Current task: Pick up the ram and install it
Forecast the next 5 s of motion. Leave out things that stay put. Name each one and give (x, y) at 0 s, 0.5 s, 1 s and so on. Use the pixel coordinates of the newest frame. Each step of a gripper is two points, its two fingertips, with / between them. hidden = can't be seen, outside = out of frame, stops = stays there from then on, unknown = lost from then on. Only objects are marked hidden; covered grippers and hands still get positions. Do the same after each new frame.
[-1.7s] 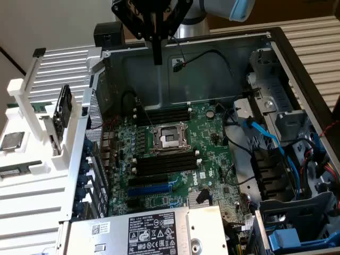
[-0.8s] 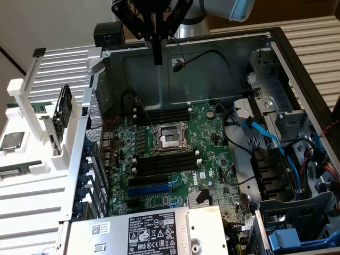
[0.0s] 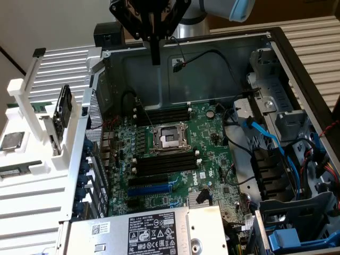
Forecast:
black robot gripper: (155, 65)/(158, 64) (142, 66)/(146, 66) (131, 68)/(135, 67) (123, 69)/(126, 68) (113, 71)/(117, 70) (100, 73)/(104, 72) (83, 75)/(87, 74) (71, 76)/(74, 76) (61, 78)/(65, 77) (54, 79)/(57, 78) (42, 81)/(45, 80)

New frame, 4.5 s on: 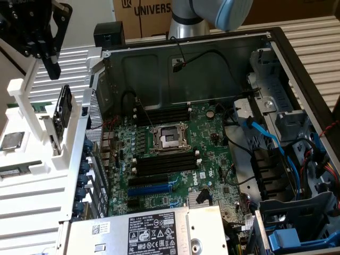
black robot gripper: (54, 79)/(57, 78) (42, 81)/(45, 80) (30, 82)/(33, 81) (18, 84)/(21, 83) (5, 86)/(8, 84) outside outside outside outside outside outside

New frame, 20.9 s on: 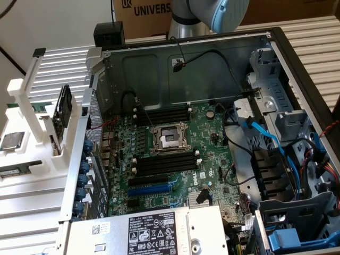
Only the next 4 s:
black robot gripper: outside (0, 143)/(1, 141) (0, 145)/(2, 142) (0, 145)/(2, 142) (0, 146)/(2, 143) (1, 149)/(3, 146) (3, 151)/(5, 148) stops

